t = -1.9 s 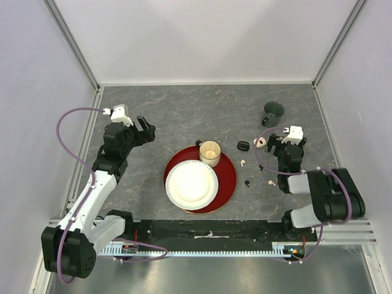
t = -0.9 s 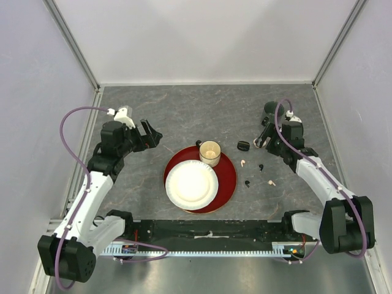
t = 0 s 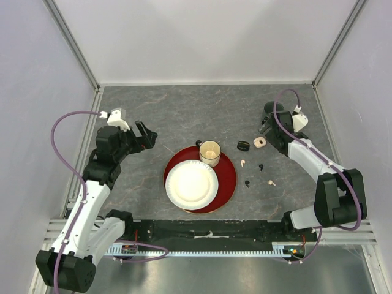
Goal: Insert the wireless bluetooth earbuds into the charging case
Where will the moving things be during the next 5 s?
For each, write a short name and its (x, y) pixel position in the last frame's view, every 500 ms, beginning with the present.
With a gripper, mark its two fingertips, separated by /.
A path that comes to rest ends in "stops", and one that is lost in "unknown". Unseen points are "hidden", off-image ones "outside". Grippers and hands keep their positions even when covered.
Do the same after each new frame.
cream earbud charging case: (260, 142) (260, 142) (260, 142) (259, 143) (259, 143) (257, 140) (252, 135) (234, 126) (221, 124) (216, 125) (214, 124)
robot's left gripper: (138, 138)/(156, 134) (138, 141)/(155, 137) (138, 142)/(155, 137) (138, 142)/(155, 137) (138, 142)/(155, 137) (141, 142)/(158, 138) (144, 139)/(160, 137) (176, 134)/(191, 138) (199, 130)/(214, 136) (207, 127)/(220, 132) (213, 124)/(222, 127)
robot's right gripper: (265, 131)/(279, 145) (267, 131)/(279, 145) (259, 134)/(270, 146) (258, 139)/(267, 148) (259, 138)/(267, 147) (260, 139)/(266, 146) (255, 133)/(261, 140) (233, 118)/(237, 125) (222, 117)/(225, 125) (218, 118)/(220, 126) (217, 119)/(219, 127)

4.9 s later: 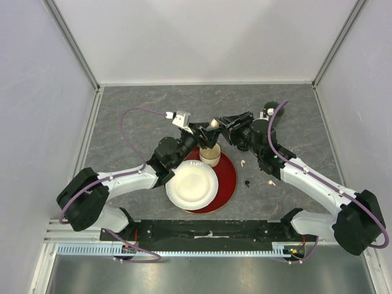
cream earbud charging case: (214, 124) (214, 124) (206, 121) (207, 128) (208, 133) (208, 134) (208, 133) stops
robot's left gripper: (210, 123)/(222, 127) (216, 125)/(220, 126) (206, 125)/(209, 127) (206, 134)/(208, 137) (207, 133)/(210, 136) (208, 134)/(210, 138) (208, 134)/(210, 137) (208, 130)/(212, 136) (210, 130)/(213, 135) stops
robot's right gripper: (217, 118)/(219, 126) (216, 120)/(219, 127) (212, 115)/(221, 126) (206, 120)/(212, 133) (206, 128)/(209, 139) (207, 130)/(209, 138) (208, 130)/(209, 138) (208, 129)/(209, 138) stops

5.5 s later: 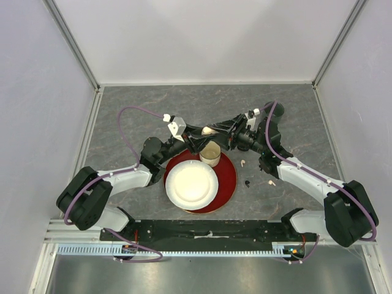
cream earbud charging case: (209, 130) (209, 130) (209, 130) (209, 131) (209, 130) (209, 130) (207, 133) (203, 143) (200, 150) stops
robot's left gripper: (212, 130)/(215, 134) (213, 130)/(215, 133) (212, 130)/(215, 134) (213, 129)/(216, 133) (212, 129)/(216, 134) (213, 130)/(216, 133) (212, 132)/(215, 136) (208, 147)/(210, 150) (206, 150)/(208, 154) (206, 150)/(208, 154) (205, 153)/(206, 158)
robot's right gripper: (208, 126)/(208, 135) (208, 126)/(208, 135) (208, 126)/(208, 135) (208, 127)/(208, 136) (208, 126)/(207, 135) (208, 127)/(208, 136) (207, 126)/(208, 140) (206, 129)/(217, 129) (205, 150)/(218, 141) (203, 153)/(215, 144) (201, 149)/(213, 141)

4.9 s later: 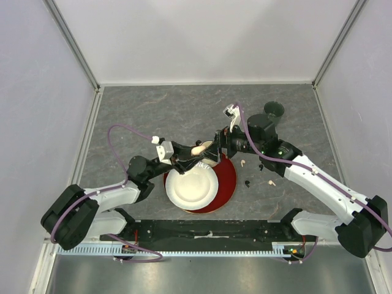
cream earbud charging case: (198, 150) (197, 153) (194, 153) (189, 154) (184, 155) stops
robot's left gripper: (205, 151)/(206, 155) (204, 154)/(206, 159) (200, 154)/(202, 158) (192, 152)/(194, 157) (191, 154)/(193, 159) stops
robot's right gripper: (202, 152)/(214, 144) (198, 147)/(210, 139) (203, 139)/(216, 132) (252, 150)/(267, 152) (264, 172)/(278, 177) (261, 172)/(276, 179) (262, 172)/(275, 180) (261, 173)/(274, 182) (260, 176)/(273, 184) (260, 176)/(271, 184) (266, 176)/(275, 181)

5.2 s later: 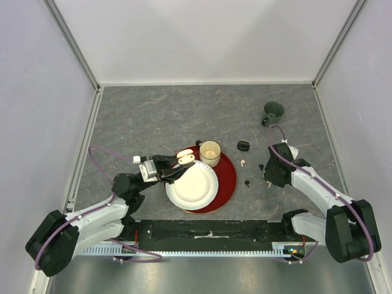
cream earbud: (269, 183) (269, 183) (269, 183) (267, 181) (263, 178) stops
robot's right gripper: (264, 178)/(273, 182) (266, 179)/(273, 182) (267, 180)/(272, 182) (265, 177)/(268, 179) (262, 173)/(268, 176) (261, 172)/(268, 174) (262, 172)/(267, 174) stops

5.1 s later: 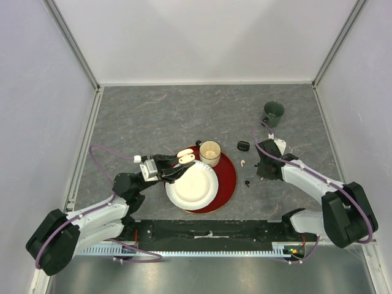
cream earbud charging case: (186, 156) (189, 154) (191, 152) (193, 150) (193, 148) (193, 147) (192, 147) (185, 145) (179, 144) stops
cream earbud: (262, 177) (242, 151) (221, 134) (206, 142) (196, 147) (195, 147) (194, 146) (188, 145) (183, 144) stops
robot's left gripper: (193, 156)/(195, 161) (194, 155)/(196, 160) (198, 152)/(200, 157) (200, 151)/(203, 155) (199, 148)/(201, 153) (198, 147)/(200, 152) (198, 148)/(201, 152) (190, 144)/(193, 148) (186, 143)/(189, 147) stops
robot's right gripper: (261, 174)/(264, 175) (244, 147)/(247, 147) (217, 134)/(220, 133) (199, 144)/(202, 143) (198, 143)/(201, 142) (196, 143)/(199, 142) (195, 144)/(198, 143) (244, 133)/(247, 133) (265, 171)/(267, 172) (261, 174)/(263, 175) (259, 173)/(262, 174)

